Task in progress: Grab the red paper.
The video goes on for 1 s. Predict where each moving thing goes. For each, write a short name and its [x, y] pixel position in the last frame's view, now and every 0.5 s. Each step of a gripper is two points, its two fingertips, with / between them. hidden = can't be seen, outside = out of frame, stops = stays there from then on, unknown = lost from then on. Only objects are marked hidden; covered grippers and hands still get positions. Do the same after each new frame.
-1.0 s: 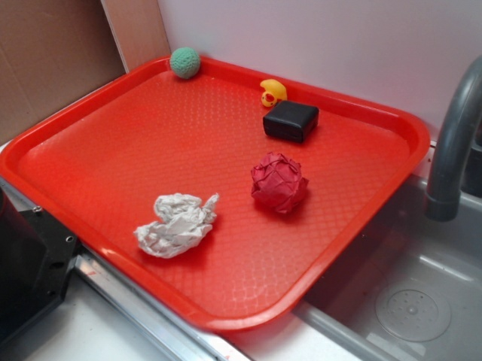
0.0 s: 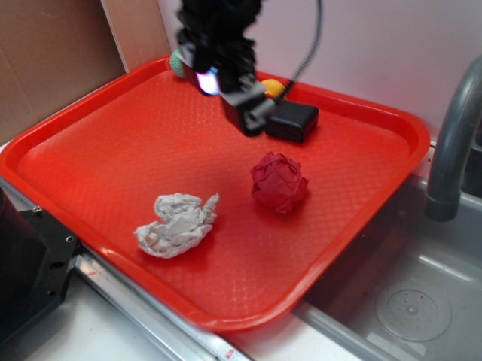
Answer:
crumpled red paper ball: [279, 183] [276, 187] [263, 193]
black robot gripper: [209, 93]/[249, 133] [251, 151]/[286, 193] [253, 191]/[287, 238]

